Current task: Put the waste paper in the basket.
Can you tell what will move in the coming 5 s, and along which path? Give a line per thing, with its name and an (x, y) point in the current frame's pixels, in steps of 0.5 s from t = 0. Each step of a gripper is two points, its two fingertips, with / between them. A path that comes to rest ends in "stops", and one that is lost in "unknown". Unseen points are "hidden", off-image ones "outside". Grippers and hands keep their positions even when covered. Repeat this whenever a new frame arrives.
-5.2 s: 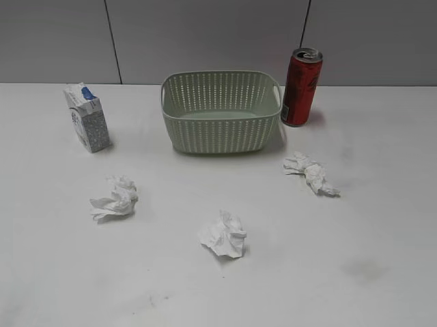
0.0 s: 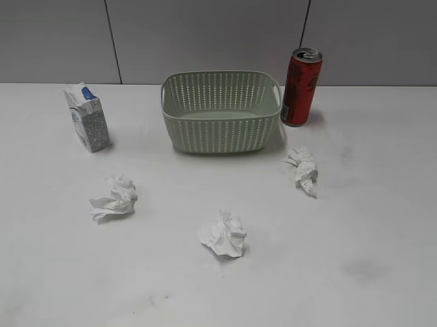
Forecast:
twisted white tissue: (304, 171) (304, 171) (304, 171) (304, 171) (304, 171) (304, 171) (304, 171) (304, 172) (303, 173) (275, 74) (239, 49)
robot's right gripper: outside outside outside outside outside (334, 110)/(368, 110) (294, 159)/(324, 151) (286, 168)/(315, 160) (300, 175)/(307, 173) (291, 81)/(294, 81) (236, 19)/(243, 18)

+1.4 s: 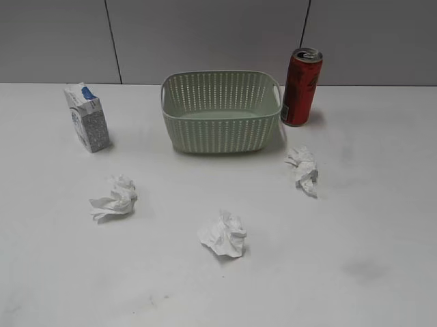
twisted white tissue: (304, 171) (304, 171) (304, 171) (304, 171) (304, 171) (304, 174) (286, 111) (249, 40) (221, 75) (205, 112) (204, 113)
robot's right gripper: outside outside (364, 97)/(401, 100) (298, 143)/(329, 136) (287, 168)/(316, 160) (294, 176)/(311, 171) (304, 124)/(307, 124) (249, 4)/(252, 3) (219, 78)/(249, 68) (231, 69)/(261, 59) (255, 151)/(280, 138)

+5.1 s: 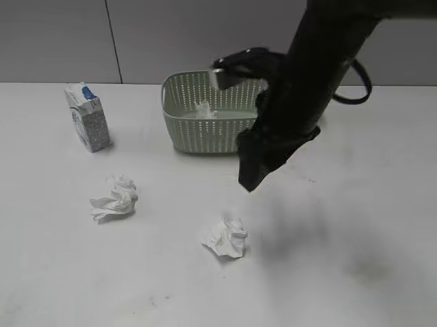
crumpled white tissue: (224, 236) (215, 180) (207, 124) (198, 68) (212, 86) (227, 106) (234, 115) stops
robot's left gripper: outside outside outside outside outside outside outside outside outside/(6, 157) (73, 153)/(99, 172) (97, 193)/(120, 209)
robot's right gripper: (248, 180)/(272, 161) (212, 244)/(235, 219) (224, 245)/(229, 240) (204, 75)/(205, 75) (230, 75)/(241, 72) (225, 97)/(255, 88) (316, 83)/(350, 76) (413, 81)/outside outside outside outside

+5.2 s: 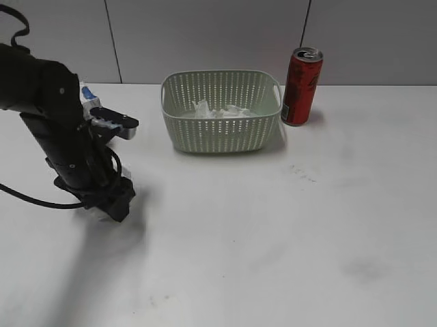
crumpled white tissue: (112, 198) (120, 146) (129, 94) (137, 42) (216, 65) (217, 101) (217, 122) stops
robot's left gripper: (100, 201)/(123, 217) (111, 200)/(124, 209) (118, 178)/(118, 178) (151, 43)/(151, 43) (216, 59)/(228, 67) (213, 82)/(242, 103) (152, 36)/(182, 52) (29, 30)/(66, 37) outside outside outside

